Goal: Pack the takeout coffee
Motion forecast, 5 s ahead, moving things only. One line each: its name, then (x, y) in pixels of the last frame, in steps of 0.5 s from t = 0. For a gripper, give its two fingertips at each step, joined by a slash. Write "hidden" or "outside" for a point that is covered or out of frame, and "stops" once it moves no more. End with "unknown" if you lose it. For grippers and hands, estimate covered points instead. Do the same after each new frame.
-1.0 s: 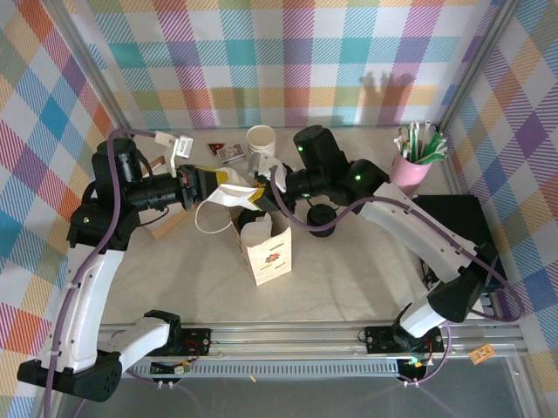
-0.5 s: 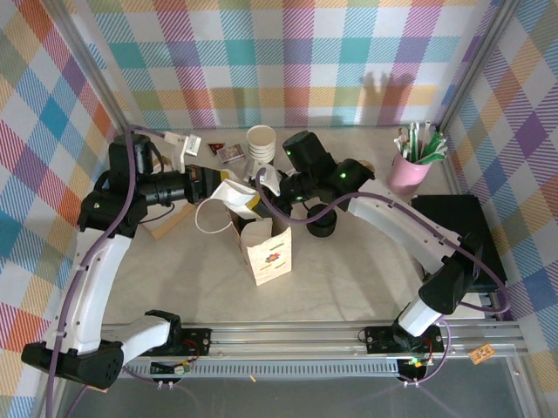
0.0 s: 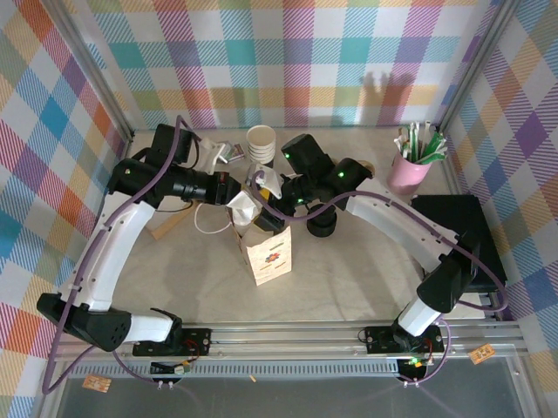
white paper napkin: (243, 209) (251, 218) (254, 227) (252, 223) (247, 220) hidden hidden hidden (248, 220) stops
robot's left gripper: (243, 194)/(244, 194) (248, 204)/(250, 204) (244, 205)/(262, 208) (233, 181)/(262, 188) (199, 158)/(228, 164) (178, 155)/(209, 157) (174, 154)/(206, 156) (172, 154)/(205, 155) (130, 159)/(168, 154) (120, 166)/(157, 159) (115, 182)/(152, 173)
robot's right gripper: (253, 222)/(258, 200) (261, 213)/(267, 183) (263, 207)/(272, 174) (269, 194)/(281, 161) (254, 215)/(258, 186) (243, 227)/(244, 223) (253, 231)/(254, 226) (248, 242)/(250, 221) (261, 225)/(271, 187) (304, 175)/(324, 150) (296, 196)/(312, 177)

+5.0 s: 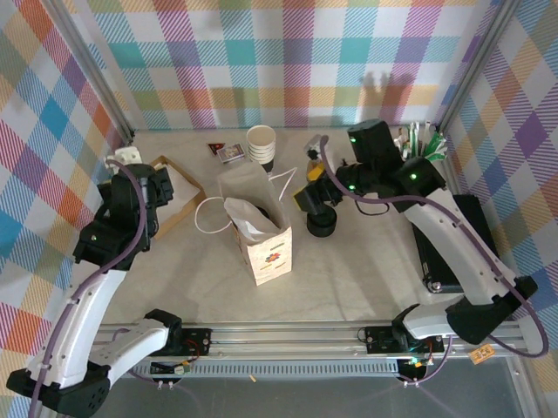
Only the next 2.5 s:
cardboard tray of napkins: (159, 197) (159, 197) (159, 197) (159, 197) (160, 185) (160, 185)
robot's left gripper: (116, 181)/(153, 172) (107, 217)/(137, 202) (141, 228)/(169, 217) (149, 225)/(177, 214) (164, 210)/(192, 203) (168, 207)/(198, 200)
robot's right gripper: (295, 196)/(310, 177) (368, 184)/(394, 185) (370, 213)/(399, 212) (362, 203)/(389, 199) (365, 203)/(392, 201) (366, 202)/(394, 201)

